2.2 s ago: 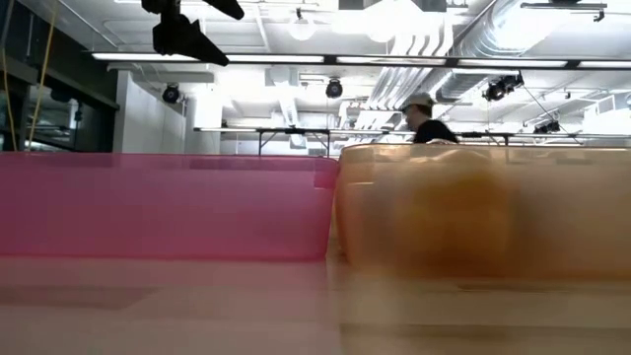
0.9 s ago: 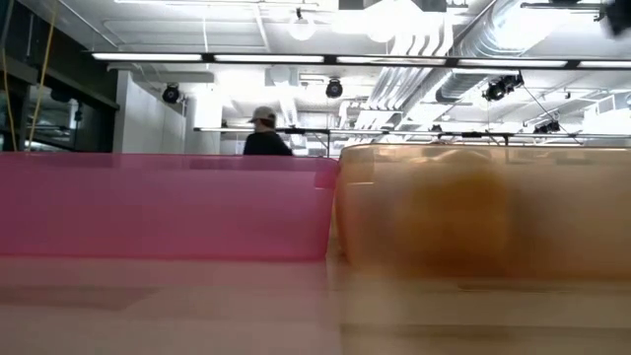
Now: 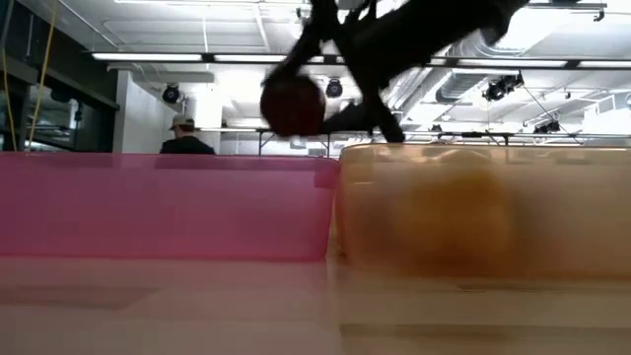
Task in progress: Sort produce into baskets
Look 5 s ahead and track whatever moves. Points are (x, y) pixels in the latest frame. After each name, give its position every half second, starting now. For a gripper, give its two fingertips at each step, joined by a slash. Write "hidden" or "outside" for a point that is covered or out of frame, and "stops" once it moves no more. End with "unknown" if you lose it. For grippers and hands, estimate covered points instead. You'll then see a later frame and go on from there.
pink plastic basket: (168, 207) (148, 205) stops
orange plastic basket: (483, 211) (465, 211) stops
red apple: (293, 104) (254, 89) (10, 212) (89, 213) (89, 213) (89, 213) (89, 213) (89, 213) (89, 213) (89, 213) (78, 213)
red apple: hidden hidden hidden hidden hidden hidden hidden hidden hidden (167, 106) (179, 161)
robot's left gripper: outside outside outside (131, 128)/(163, 124) (101, 175)/(105, 190) (111, 189)/(100, 207) (110, 204)/(95, 220) (155, 171)/(168, 172) (187, 86)/(202, 56) (172, 125)/(190, 85) (198, 96)/(209, 27)
robot's right gripper: (270, 83)/(299, 127) (230, 60)/(260, 121) (228, 26)/(260, 89) (322, 21)/(347, 61) (328, 38)/(357, 81) (326, 52)/(359, 106) (329, 39)/(361, 99) (330, 38)/(362, 98) (360, 38)/(389, 104) (370, 53)/(400, 112) (367, 56)/(397, 113)

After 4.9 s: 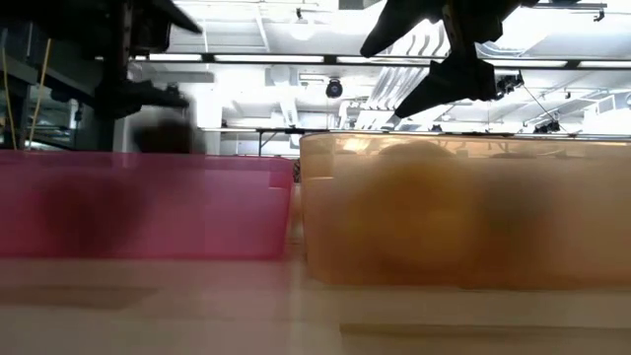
red apple: (89, 213) (35, 214) (31, 214) stops
red apple: (167, 148) (231, 214) (235, 215) (239, 217) stops
red apple: hidden hidden hidden hidden hidden hidden (122, 20) (150, 72) (144, 180) (187, 215) (191, 215)
robot's left gripper: (189, 107)/(203, 40) (212, 34)/outside (43, 70)/outside outside outside outside (159, 70)/(172, 42) (173, 86)/(178, 72) (143, 161)/(146, 151) (172, 120)/(171, 94) (200, 105)/(226, 83)
robot's right gripper: (367, 56)/(398, 113) (363, 50)/(393, 109) (358, 68)/(389, 116) (369, 95)/(398, 130) (379, 106)/(405, 135) (392, 118)/(416, 142) (402, 124)/(429, 149) (470, 70)/(499, 106) (455, 64)/(495, 99) (427, 83)/(476, 114) (408, 123)/(449, 140)

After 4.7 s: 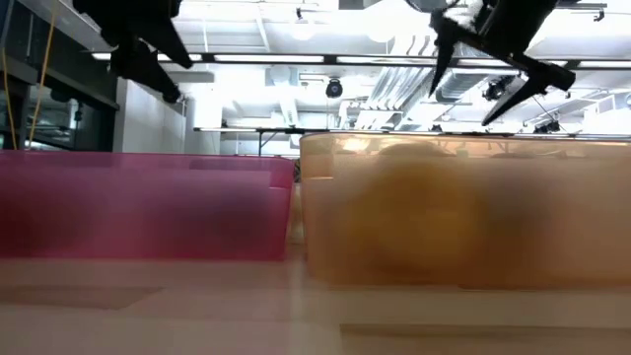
red apple: hidden hidden hidden hidden hidden (321, 94) (264, 64) (254, 66) (229, 185) (213, 203) (201, 217)
robot's left gripper: (179, 96)/(192, 71) (207, 126)/(237, 104) (201, 150)/(238, 130) (214, 142)/(248, 120) (220, 55)/(237, 20) (219, 48)/outside (214, 34)/outside (214, 23)/outside (221, 36)/outside (222, 31)/outside (222, 31)/outside
robot's right gripper: (429, 99)/(479, 125) (399, 146)/(434, 161) (400, 190)/(433, 198) (396, 216)/(428, 222) (383, 152)/(403, 164) (303, 70)/(323, 108) (230, 33)/(251, 93) (232, 38)/(254, 92) (228, 29)/(256, 93) outside/(308, 60) outside/(594, 70)

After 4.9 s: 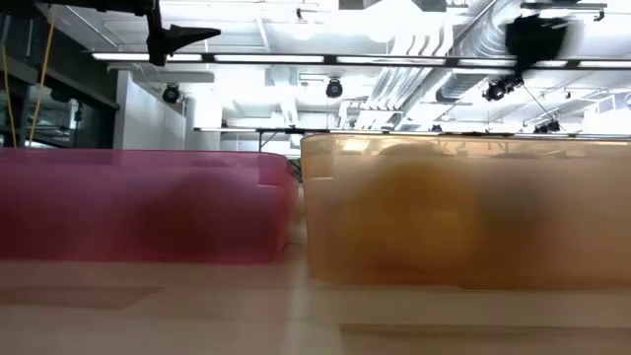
robot's left gripper: (222, 31)/outside (222, 31)/outside (222, 32)/outside (222, 32)/outside (221, 35)/outside (223, 40)/outside (218, 65)/(227, 9) (200, 12)/outside (175, 41)/outside (172, 80)/(152, 23) (170, 112)/(154, 62)
robot's right gripper: outside/(496, 81) outside outside outside (408, 46)/(420, 65) (335, 95)/(352, 106) (336, 104)/(357, 116) (336, 78)/(367, 97) (383, 38)/(409, 63) (433, 46)/(452, 85) (499, 19)/(485, 76)

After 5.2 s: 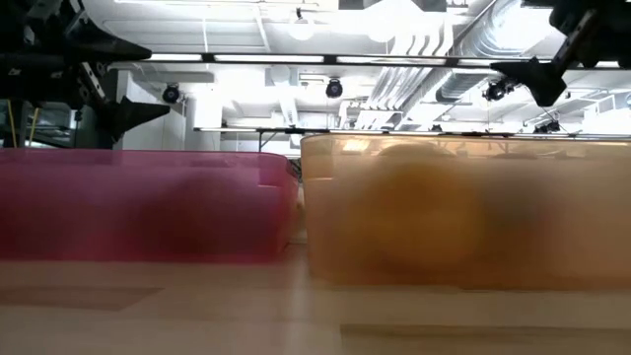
robot's right gripper: (521, 6)/(491, 67) (547, 13)/(495, 71) (531, 59)/(492, 110) (539, 45)/(494, 98) (538, 52)/(494, 105) stops

